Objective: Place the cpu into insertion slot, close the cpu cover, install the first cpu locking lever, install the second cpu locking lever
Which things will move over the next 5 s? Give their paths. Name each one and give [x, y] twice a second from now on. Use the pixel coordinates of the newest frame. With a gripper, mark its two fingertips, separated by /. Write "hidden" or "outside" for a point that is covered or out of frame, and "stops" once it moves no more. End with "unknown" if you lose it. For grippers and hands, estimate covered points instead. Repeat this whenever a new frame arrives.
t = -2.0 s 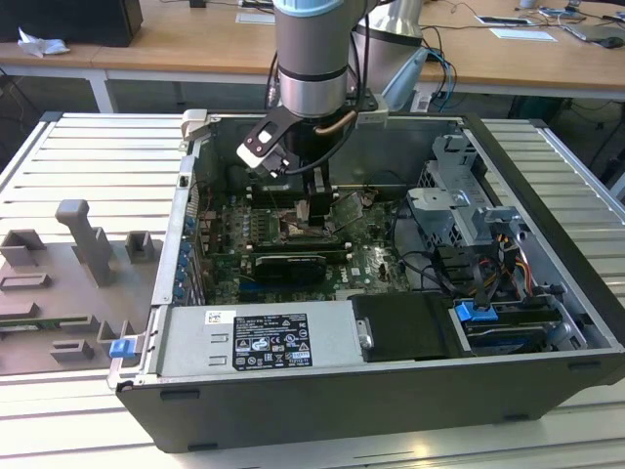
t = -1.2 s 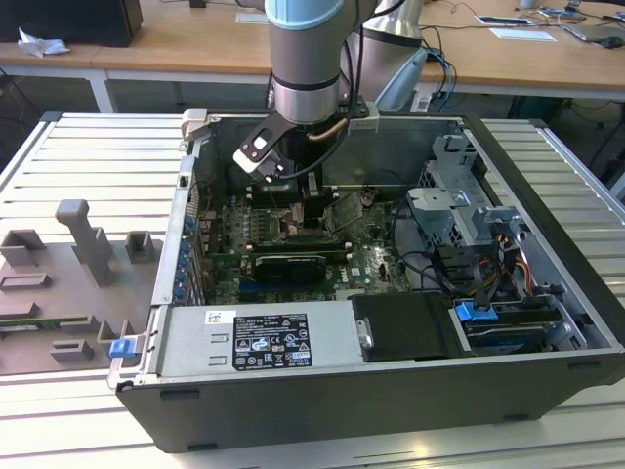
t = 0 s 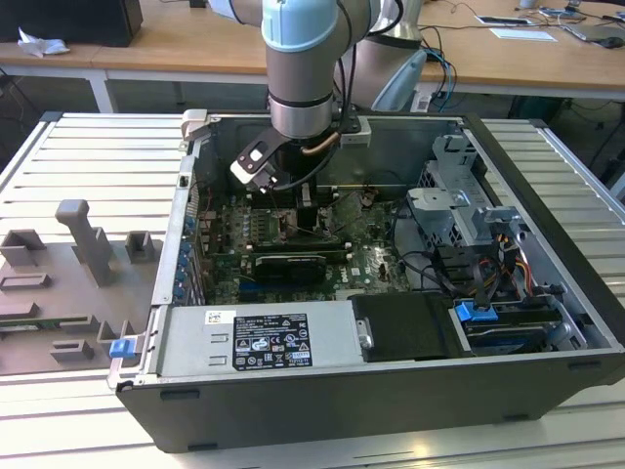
gripper: [306, 235]/[303, 215] [306, 239]/[304, 218] [307, 240]/[303, 214] [307, 235]/[304, 211] [306, 229]/[305, 218] [306, 223]/[306, 222] [306, 221]/[306, 221] stops

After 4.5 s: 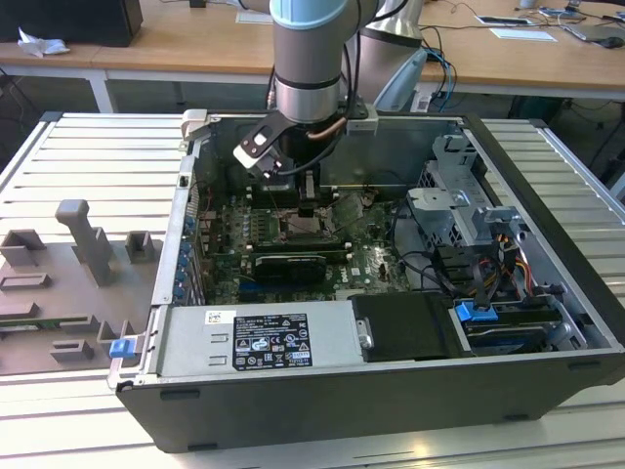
gripper: [306, 217]/[306, 217] [306, 217]/[306, 217] [306, 216]/[306, 216] [306, 216]/[306, 215] [306, 215]/[306, 215] [307, 215]/[307, 215] [308, 214]/[308, 214] [309, 208]/[309, 208] [309, 198]/[309, 198] [312, 198]/[312, 198] [314, 198]/[314, 198]

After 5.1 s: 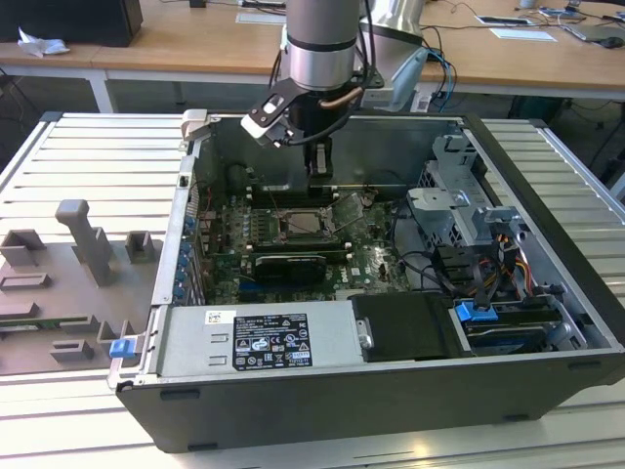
gripper: [315, 198]/[315, 198] [317, 198]/[317, 198] [320, 198]/[320, 198] [321, 198]/[321, 198] [323, 198]/[323, 198] [325, 198]/[325, 198] [327, 198]/[327, 198] [330, 198]/[330, 197] [333, 198]/[333, 197] stops

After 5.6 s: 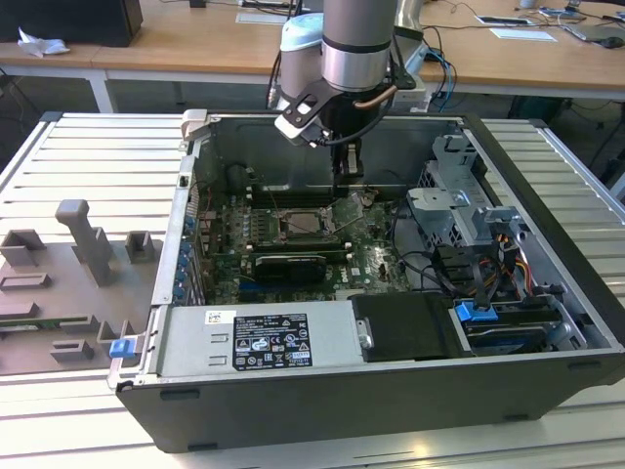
metal cpu socket cover: [346, 211] [346, 211] [346, 211] [346, 211] [346, 211] [346, 211] [343, 210] [340, 208] [338, 208] stops
gripper: [340, 198]/[340, 197] [345, 198]/[345, 198] [353, 199]/[353, 199] [360, 200]/[360, 200] [368, 201]/[368, 201] [373, 203]/[373, 203] [365, 206]/[365, 206] [358, 206]/[358, 206] [355, 206]/[355, 206] stops

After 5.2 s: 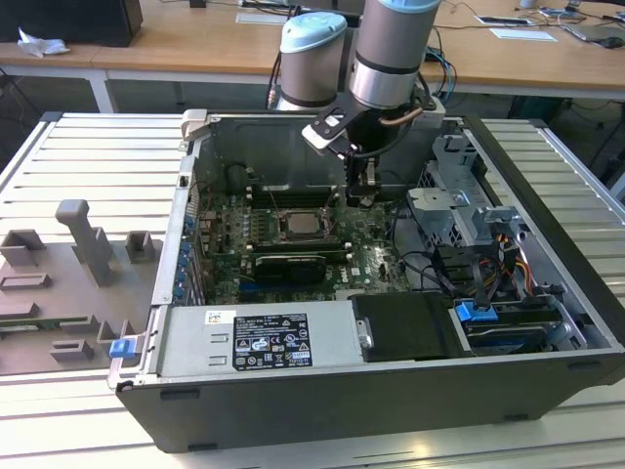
metal cpu socket cover: [333, 206] [332, 206] [330, 206] [329, 205] [327, 205] [321, 206] [311, 216] [305, 223] stops
gripper: [351, 206]/[350, 206] [348, 206]/[348, 206] [345, 207]/[345, 206] [343, 207]/[343, 206] [341, 207]/[340, 206] [335, 207]/[335, 207] [328, 208]/[328, 208] [318, 210]/[318, 210] [308, 211]/[308, 211] [303, 211]/[303, 211] [301, 211]/[301, 211]

